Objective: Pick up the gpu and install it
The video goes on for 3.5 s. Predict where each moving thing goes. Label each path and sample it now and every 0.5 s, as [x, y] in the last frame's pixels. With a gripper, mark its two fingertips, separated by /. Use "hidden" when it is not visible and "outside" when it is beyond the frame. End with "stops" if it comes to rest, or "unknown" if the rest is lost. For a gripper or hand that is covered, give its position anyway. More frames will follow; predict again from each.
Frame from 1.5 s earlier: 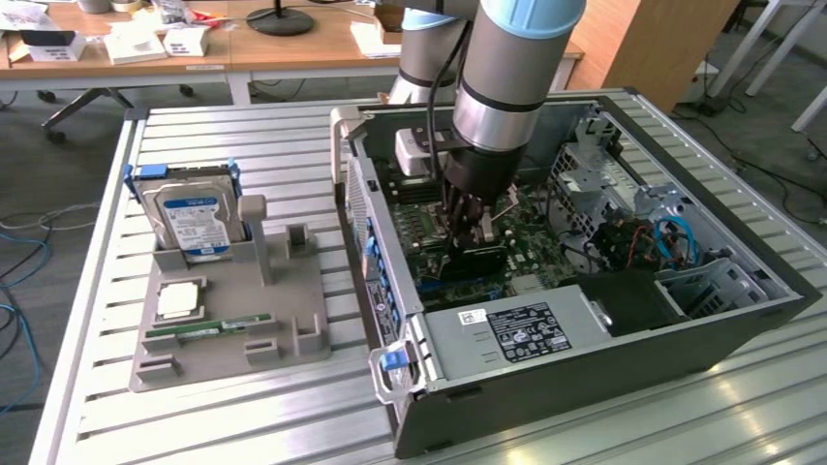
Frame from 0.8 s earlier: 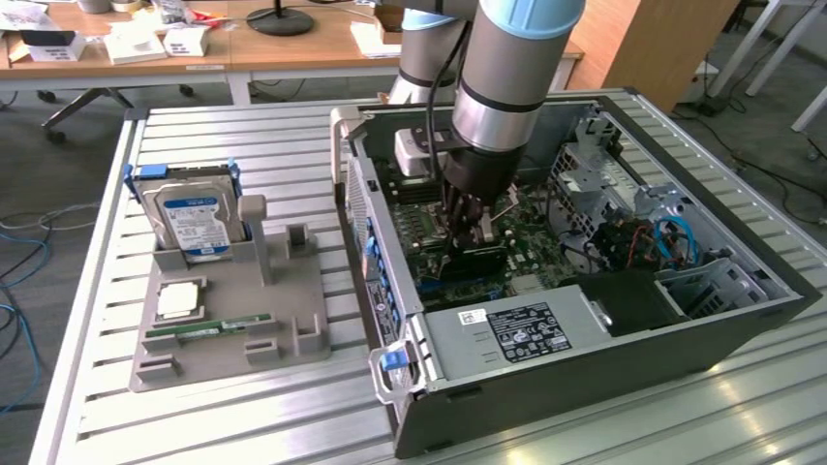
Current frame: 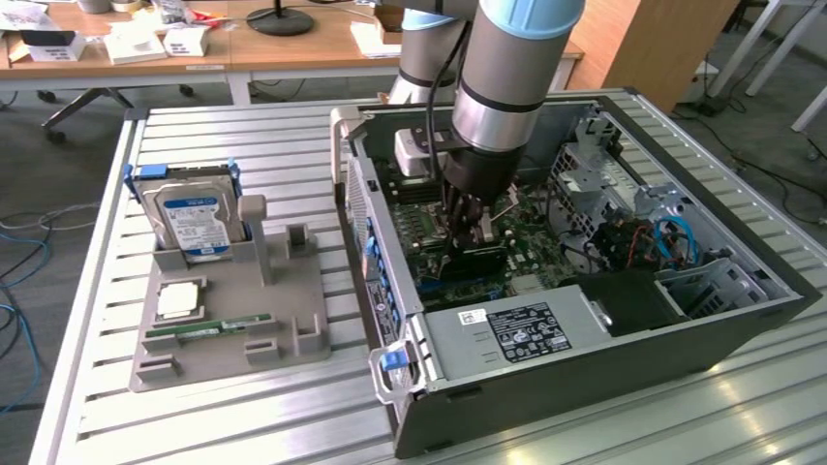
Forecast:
gripper: [453, 251]/[453, 251] [453, 251]/[453, 251] [453, 250]/[453, 250] [455, 244]/[455, 244] [456, 239]/[456, 240] stops

